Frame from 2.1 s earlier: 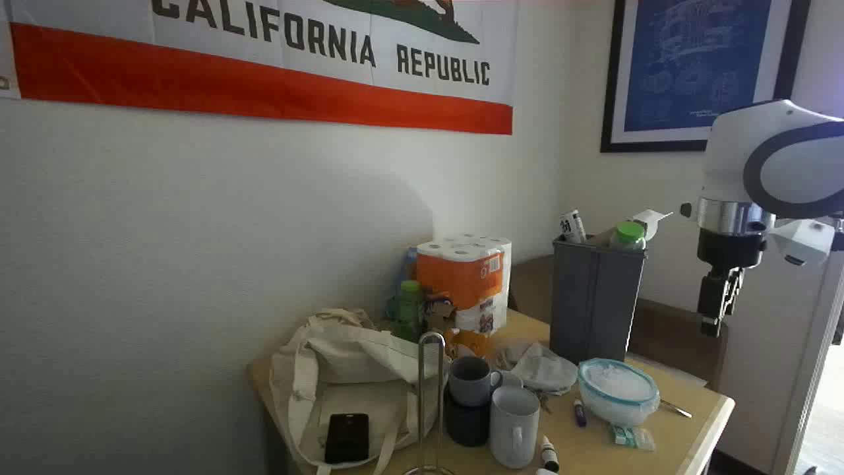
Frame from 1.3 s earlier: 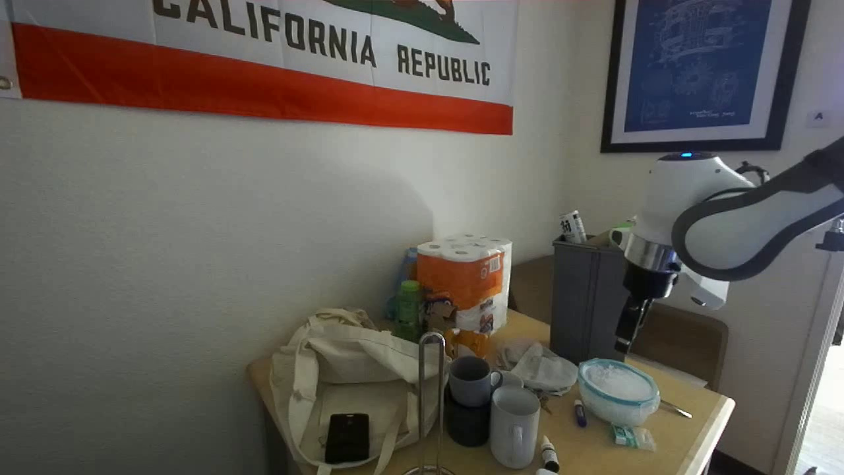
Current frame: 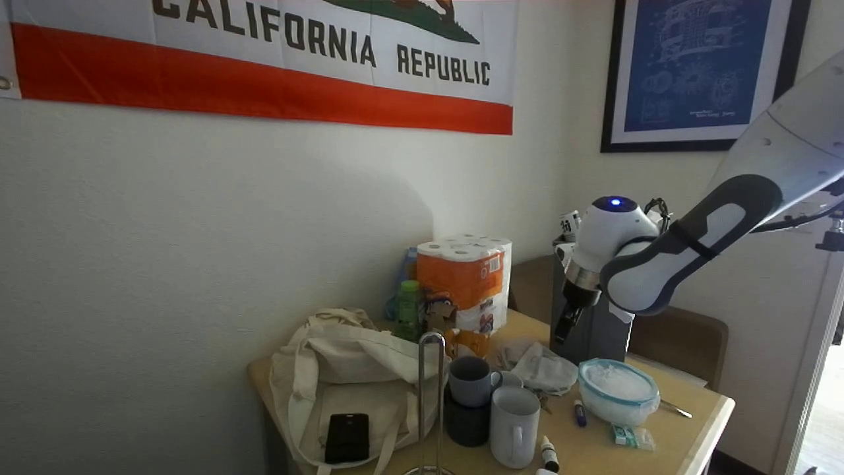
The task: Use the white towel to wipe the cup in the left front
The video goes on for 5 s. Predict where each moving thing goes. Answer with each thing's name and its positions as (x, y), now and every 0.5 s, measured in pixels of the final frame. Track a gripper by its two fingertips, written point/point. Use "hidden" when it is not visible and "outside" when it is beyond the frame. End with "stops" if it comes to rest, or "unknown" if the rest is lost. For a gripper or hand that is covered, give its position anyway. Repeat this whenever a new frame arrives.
white towel: (535, 367) (535, 367) (535, 367) (535, 368) (534, 365) (535, 359) (535, 347) (539, 334) (558, 333) (583, 338) (583, 371)
gripper: (571, 318)/(560, 342) (558, 337)/(547, 361) (547, 347)/(536, 370) (543, 362)/(536, 375) (537, 365)/(536, 368) (533, 349)/(532, 351) (534, 323)/(533, 325) (534, 304)/(534, 306) (554, 296)/(554, 298) (583, 295)/(584, 297) (597, 348)/(601, 350)

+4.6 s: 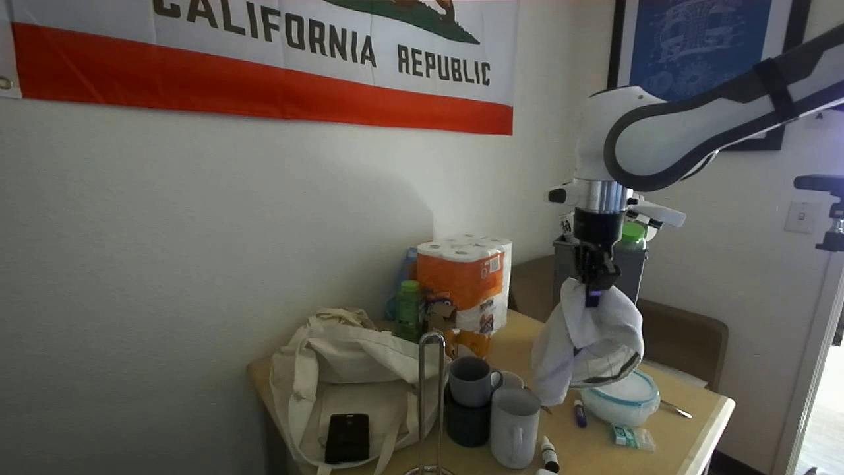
white towel: (588, 339) (581, 379) (575, 419) (568, 457) (543, 467) (517, 470) hidden hidden hidden (509, 471) (510, 467)
gripper: (586, 302)/(588, 304) (598, 361)/(602, 364) (578, 409)/(583, 413) (565, 437)/(570, 442) outside outside outside outside outside outside outside

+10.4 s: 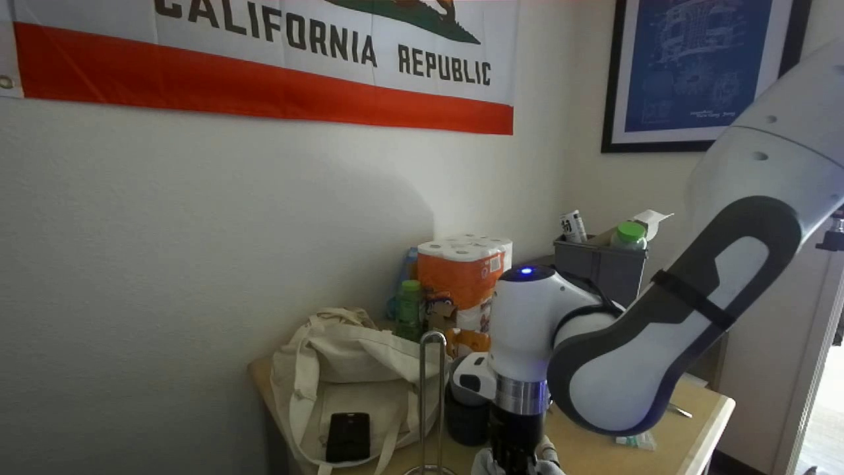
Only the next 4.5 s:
white towel: (514, 467) (509, 460) (504, 441) (497, 403) (496, 340) (501, 294) (517, 318) (526, 343) (525, 356) (525, 358)
gripper: outside outside (491, 435)/(493, 439) (484, 368)/(485, 371) (495, 285)/(495, 287) (508, 246)/(507, 248) (525, 290)/(523, 292) (528, 306)/(520, 320) (514, 276)/(501, 299) (515, 247)/(506, 270)

